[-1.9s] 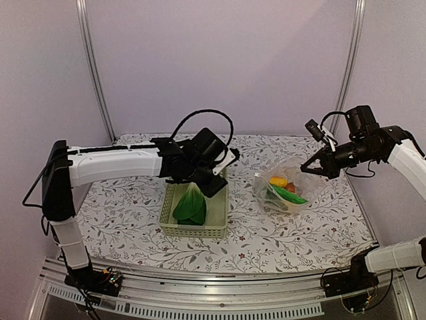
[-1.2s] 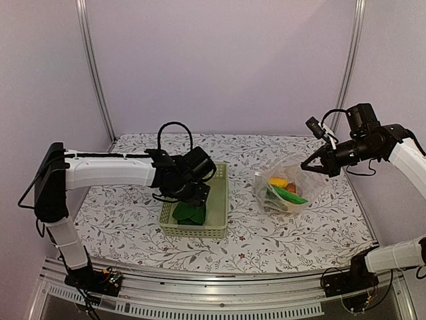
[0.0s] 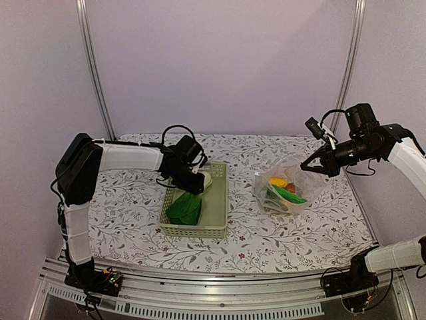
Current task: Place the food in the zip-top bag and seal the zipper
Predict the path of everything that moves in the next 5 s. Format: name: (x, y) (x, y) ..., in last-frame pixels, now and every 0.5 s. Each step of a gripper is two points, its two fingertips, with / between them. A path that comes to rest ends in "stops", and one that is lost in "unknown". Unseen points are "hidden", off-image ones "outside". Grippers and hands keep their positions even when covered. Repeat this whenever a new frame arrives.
bok choy: (190, 201) (193, 203) (196, 205) (200, 203) (201, 201) (202, 201) (206, 195) (210, 189) (210, 189) (210, 187) (210, 183)
yellow toy corn: (278, 183) (278, 183) (278, 183) (278, 183) (278, 183) (278, 183) (278, 183) (275, 190) (266, 205) stops
green toy cucumber: (288, 195) (288, 195) (288, 195) (288, 195) (288, 195) (288, 195) (288, 195) (289, 198) (288, 207) stops
robot's left gripper: (196, 189)/(203, 191) (209, 180)/(214, 186) (213, 192)/(215, 202) (210, 177)/(219, 193) (189, 182)/(206, 177) (190, 206)/(200, 190) (195, 206)/(199, 190) (202, 172)/(202, 172) (203, 159)/(209, 150) (200, 193)/(210, 176) (208, 189)/(212, 177)
robot's right gripper: (302, 167)/(302, 167) (302, 167)/(302, 167) (302, 167)/(302, 167) (302, 168)/(302, 168) (301, 167)/(301, 167) (302, 167)/(302, 167) (301, 167)/(302, 167) (303, 165)/(303, 165) (305, 157)/(305, 157) stops

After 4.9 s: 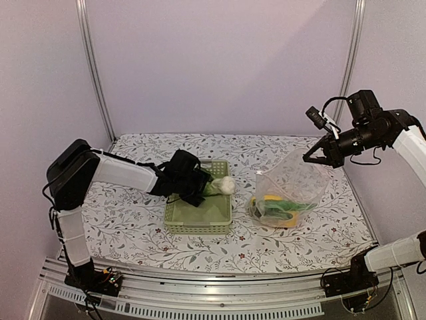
bok choy: (210, 186) (210, 176) (216, 127) (258, 97) (312, 139) (317, 173) (300, 196) (292, 202) (289, 202) (287, 202) (289, 198)
green toy cucumber: (287, 206) (287, 206) (286, 207) (283, 208) (282, 209) (280, 211) (276, 214) hidden hidden hidden hidden
robot's left gripper: (203, 198)/(210, 181) (206, 175)/(208, 172) (209, 125)/(212, 124) (256, 107)/(258, 109) (309, 146)/(310, 150) (305, 153)/(309, 185) (300, 126)/(311, 169) (303, 189)/(302, 204) (286, 192)/(285, 214) (276, 196)/(274, 210) (273, 202)/(273, 202)

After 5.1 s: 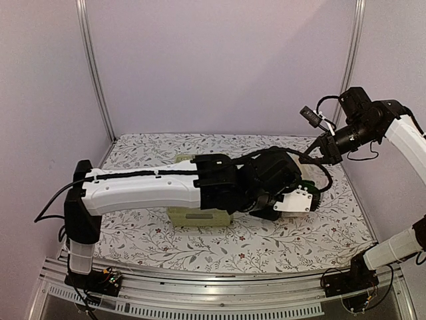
bok choy: (290, 196) (293, 191) (294, 187) (290, 197) (291, 198) (290, 203) stops
clear zip-top bag: (290, 187) (293, 186) (296, 185) (290, 196) stops
yellow toy corn: hidden hidden (291, 209) (278, 232) (276, 234) stops
robot's left gripper: (282, 196)/(282, 196) (284, 175)/(284, 175) (275, 174)/(275, 174) (284, 164)/(284, 164) (285, 164)/(285, 164) (257, 154)/(270, 179) (236, 149)/(249, 166) (250, 152)/(256, 164) (265, 159)/(266, 166) (267, 160)/(268, 166) (268, 163)/(268, 166)
robot's right gripper: (300, 161)/(300, 161) (308, 142)/(308, 141) (308, 151)/(312, 146) (320, 161)/(320, 147) (309, 184)/(305, 170) (304, 176)/(304, 176) stops

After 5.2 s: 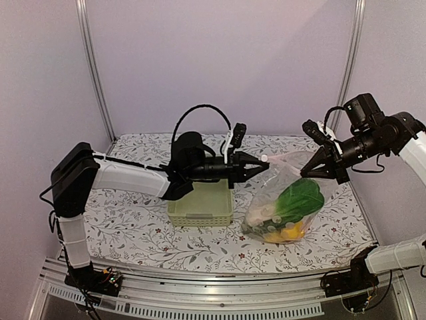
bok choy: (290, 202) (285, 200) (284, 201) (285, 205) (285, 205) (285, 204) (284, 204) (284, 207) (280, 202) stops
clear zip-top bag: (288, 197) (285, 195) (285, 196) (286, 201) (286, 201) (286, 201) (286, 201) (285, 202) (279, 200) (276, 199) (274, 199)
green toy cucumber: (271, 225) (267, 224) (266, 225) (266, 227) (266, 227) (266, 227) (266, 227) (265, 229) (262, 227) stops
robot's left gripper: (267, 165)/(267, 165) (261, 157)/(261, 157) (266, 168)/(266, 168) (269, 170)/(269, 170) (269, 172)/(269, 172) (268, 172)/(268, 172) (268, 172)/(268, 172) (266, 175)/(266, 175) (256, 172)/(256, 172) (252, 170)/(252, 170) (248, 170)/(248, 170)
robot's right gripper: (302, 174)/(302, 174) (301, 160)/(301, 157) (288, 150)/(287, 139) (271, 162)/(269, 151) (266, 166)/(264, 157) (266, 165)/(265, 160) (266, 165)/(265, 162) (265, 168)/(264, 166) (281, 165)/(281, 163) (309, 167)/(309, 165) (321, 171)/(321, 170)

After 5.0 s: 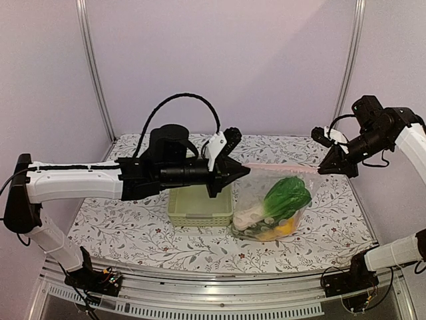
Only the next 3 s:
bok choy: (277, 202) (277, 200) (279, 192) (278, 145) (280, 187) stops
clear zip-top bag: (274, 199) (274, 197) (276, 189) (278, 145) (277, 189) stops
yellow toy corn: (268, 235) (267, 233) (267, 225) (257, 145) (276, 158) stops
green toy cucumber: (260, 227) (259, 225) (261, 218) (268, 156) (278, 171) stops
robot's left gripper: (248, 170)/(248, 170) (248, 169)/(248, 169) (253, 148)/(253, 148) (252, 133)/(252, 134) (241, 193)/(243, 207) (186, 130)/(208, 148) (126, 117)/(152, 119)
robot's right gripper: (321, 171)/(321, 170) (326, 173)/(326, 171) (328, 159)/(329, 157) (323, 138)/(324, 136) (323, 216)/(323, 206) (318, 160)/(332, 141) (324, 123)/(346, 121)

